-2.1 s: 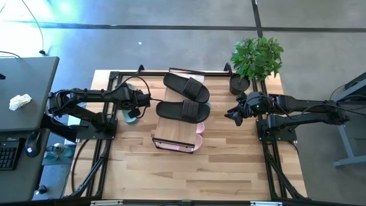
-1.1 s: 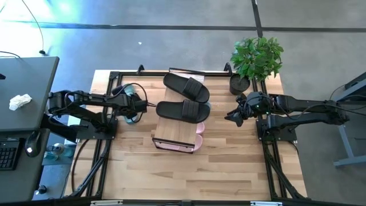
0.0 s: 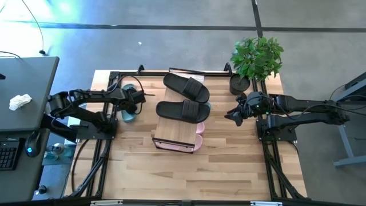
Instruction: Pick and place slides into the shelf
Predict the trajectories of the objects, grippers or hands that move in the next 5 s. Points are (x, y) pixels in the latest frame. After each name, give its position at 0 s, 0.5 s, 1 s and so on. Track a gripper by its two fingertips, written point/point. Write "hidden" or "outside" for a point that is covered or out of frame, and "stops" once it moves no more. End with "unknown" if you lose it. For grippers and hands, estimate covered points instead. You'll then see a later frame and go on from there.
teal slide sandal: (129, 103) (130, 89) (138, 82) (146, 83) (153, 89) (159, 95) (160, 96) (163, 99) (168, 103) (193, 114) (227, 121)
robot's left gripper: (122, 96)/(123, 96) (121, 82)/(121, 82) (129, 64)/(129, 64) (150, 78)/(150, 78) (156, 86)/(156, 86) (157, 87)/(157, 87) (157, 88)/(157, 88) (161, 91)/(161, 91) (159, 90)/(159, 91) (141, 82)/(143, 89) (139, 82)/(142, 89)
robot's right gripper: (225, 116)/(227, 113) (224, 112)/(227, 110) (219, 99)/(220, 98) (221, 88)/(221, 88) (199, 88)/(199, 88) (185, 90)/(186, 89) (183, 91)/(182, 90) (180, 92)/(180, 92) (183, 93)/(183, 93) (216, 109)/(216, 109) (249, 122)/(249, 122)

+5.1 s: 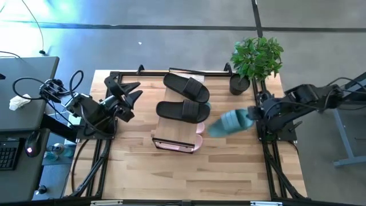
teal slide sandal: (232, 122) (222, 126) (221, 133) (225, 122) (234, 102) (227, 101) (223, 103) (221, 101) (218, 99) (215, 97) (213, 96)
robot's left gripper: (140, 83)/(143, 90) (142, 87)/(143, 92) (144, 91)/(145, 97) (145, 91)/(145, 97) (144, 91)/(146, 97) (144, 92)/(145, 97) (137, 95)/(138, 100) (138, 102)/(139, 104) (139, 96)/(139, 96) (142, 91)/(142, 91) (153, 92)/(153, 92)
robot's right gripper: (248, 118)/(248, 118) (242, 118)/(242, 118) (244, 129)/(244, 129) (248, 125)/(249, 125) (249, 105)/(249, 105) (241, 107)/(241, 107) (239, 112)/(239, 112) (235, 108)/(235, 108) (233, 104)/(233, 104) (230, 103)/(230, 103) (229, 100)/(229, 100)

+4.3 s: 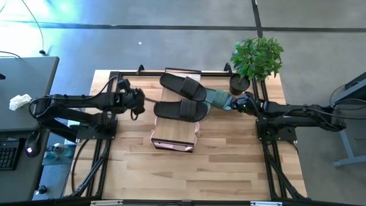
teal slide sandal: (216, 98) (214, 96) (211, 95) (205, 93) (197, 91) (193, 91) (193, 91) (193, 92) (193, 93) (192, 93) (190, 92)
robot's left gripper: (139, 92)/(139, 92) (152, 90)/(152, 90) (157, 91)/(157, 91) (160, 94)/(160, 94) stops
robot's right gripper: (231, 104)/(231, 104) (229, 102)/(229, 102) (230, 98)/(230, 98) (222, 94)/(222, 94) (212, 93)/(212, 93) (208, 93)/(208, 93) (206, 94)/(209, 94) (212, 93)/(218, 92) (222, 98)/(223, 98) (215, 99)/(215, 99) (209, 97)/(209, 97)

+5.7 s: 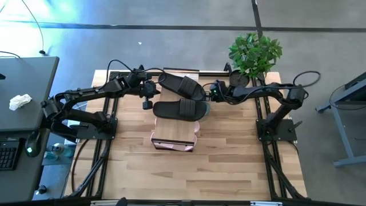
robot's left gripper: (160, 93)/(160, 93) (160, 93)/(160, 93) (160, 93)/(160, 93) (160, 93)/(160, 93) (160, 93)/(160, 93) (160, 93)/(160, 93) (160, 93)/(160, 93) (160, 91)/(160, 91) (149, 91)/(149, 91) (149, 91)/(149, 91) (151, 76)/(151, 76)
robot's right gripper: (210, 96)/(210, 96) (213, 106)/(213, 106) (213, 105)/(213, 105) (216, 111)/(216, 111) (217, 106)/(217, 106) (210, 110)/(210, 110) (204, 111)/(204, 111) (207, 110)/(207, 110) (212, 111)/(212, 111) (217, 104)/(217, 104) (215, 94)/(216, 96)

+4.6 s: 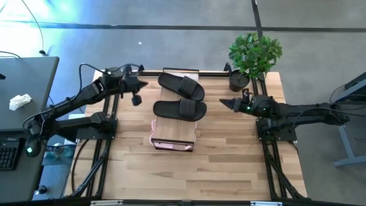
robot's left gripper: (148, 85)/(148, 85) (152, 76)/(152, 76) (151, 78)/(151, 78) (150, 78)/(150, 78) (149, 81)/(149, 81) (150, 85)/(150, 85) (153, 89)/(153, 89) stops
robot's right gripper: (219, 100)/(219, 101) (213, 92)/(214, 95) (202, 91)/(204, 94) (202, 92)/(203, 94) (202, 90)/(202, 90) (202, 91)/(202, 91) (202, 90)/(203, 90) (208, 88)/(210, 89) (213, 107)/(213, 107) (205, 111)/(205, 111) (204, 110)/(204, 110)

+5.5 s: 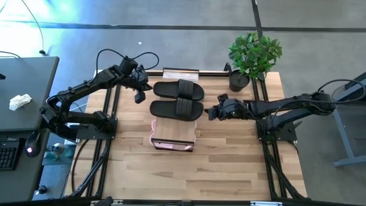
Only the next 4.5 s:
robot's left gripper: (152, 89)/(152, 89) (145, 86)/(145, 86) (134, 104)/(134, 104) (109, 84)/(109, 84) (88, 73)/(88, 73) (72, 81)/(72, 81) (81, 88)/(81, 88) (112, 86)/(112, 86) (130, 89)/(130, 89) (136, 91)/(136, 91)
robot's right gripper: (204, 110)/(204, 110) (218, 112)/(218, 112) (238, 149)/(238, 149) (230, 125)/(230, 125) (279, 84)/(279, 84) (303, 88)/(303, 88) (290, 91)/(290, 91) (262, 94)/(262, 94) (250, 96)/(250, 96) (239, 102)/(239, 102)

